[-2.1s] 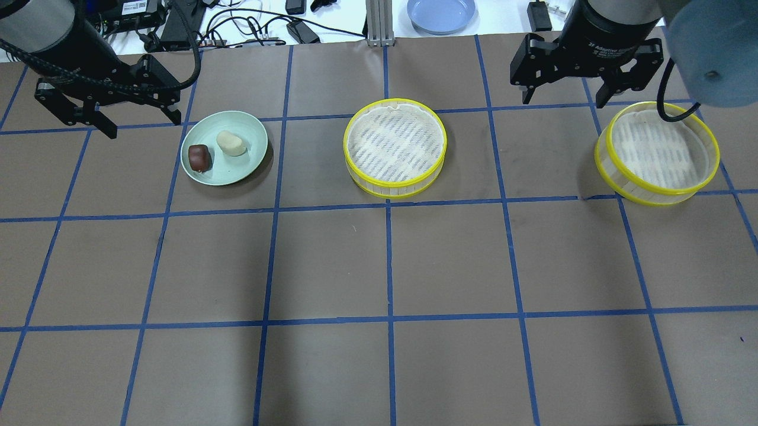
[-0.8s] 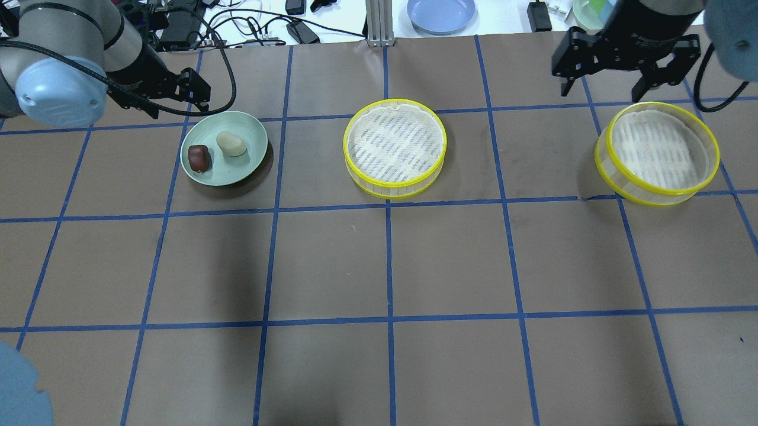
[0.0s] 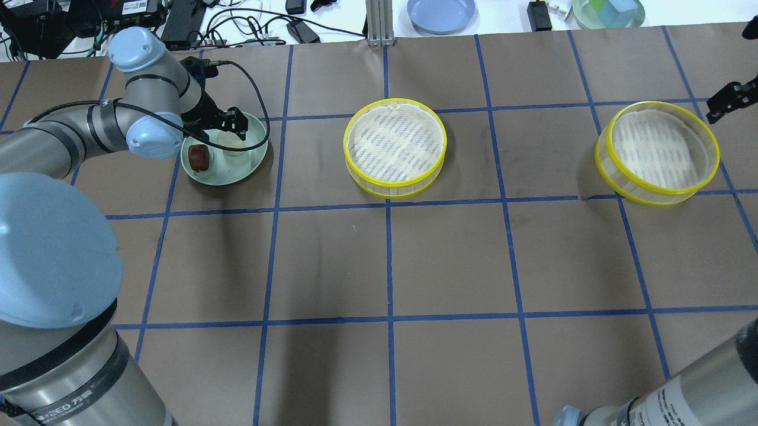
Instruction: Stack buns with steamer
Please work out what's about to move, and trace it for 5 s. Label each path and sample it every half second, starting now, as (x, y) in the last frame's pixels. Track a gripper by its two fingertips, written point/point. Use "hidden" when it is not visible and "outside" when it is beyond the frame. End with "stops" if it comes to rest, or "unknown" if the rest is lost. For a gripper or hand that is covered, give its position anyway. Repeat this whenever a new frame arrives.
white bun: (232, 143) (232, 143) (272, 136) (318, 127) (363, 118) (372, 130) (371, 133) (371, 133) hidden hidden hidden
yellow-rimmed steamer tray: (657, 153) (657, 153) (661, 148) (666, 143) (670, 138) (648, 113) (560, 89) (463, 93) (390, 113) (396, 123) (394, 126)
robot's left gripper: (207, 140)/(242, 136) (222, 138)/(233, 136) (256, 91)/(261, 89) (342, 89)/(346, 87) (373, 110)/(380, 105) (357, 117)/(392, 95) (280, 108)/(320, 94) (195, 124)/(238, 120) (168, 153)/(210, 152) (174, 153)/(214, 152) (182, 156)/(217, 156)
robot's right gripper: (711, 117)/outside (701, 139)/(741, 134) (695, 146)/(720, 143) (706, 144)/(709, 143) (719, 132)/(723, 132) (709, 111)/(713, 111) (629, 87)/(634, 88) (500, 104)/(504, 106) (442, 132)/(445, 133) (447, 138)/(450, 139) (442, 142)/(445, 144)

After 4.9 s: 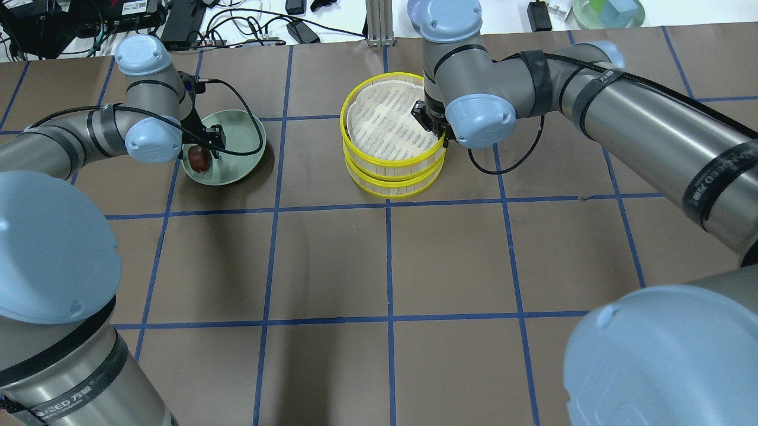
brown bun: (199, 157) (200, 157) (204, 136) (256, 111) (326, 87) (365, 95) (373, 103) (371, 102) stops
robot's left gripper: (181, 156)/(217, 155) (197, 153)/(207, 153) (207, 124)/(214, 123) (248, 93)/(252, 91) (326, 84)/(329, 80) (372, 98)/(378, 91) (362, 106)/(392, 78) (341, 98)/(379, 74) (245, 99)/(288, 86) (196, 111)/(246, 109) (170, 127)/(224, 127)
robot's right gripper: (443, 142)/(446, 143) (439, 145)/(442, 146) (440, 149)/(443, 150) (437, 144)/(450, 149) (455, 100)/(502, 113) (540, 89)/(599, 90) (539, 97)/(605, 96) (537, 95)/(604, 90) (537, 89)/(604, 84) stops

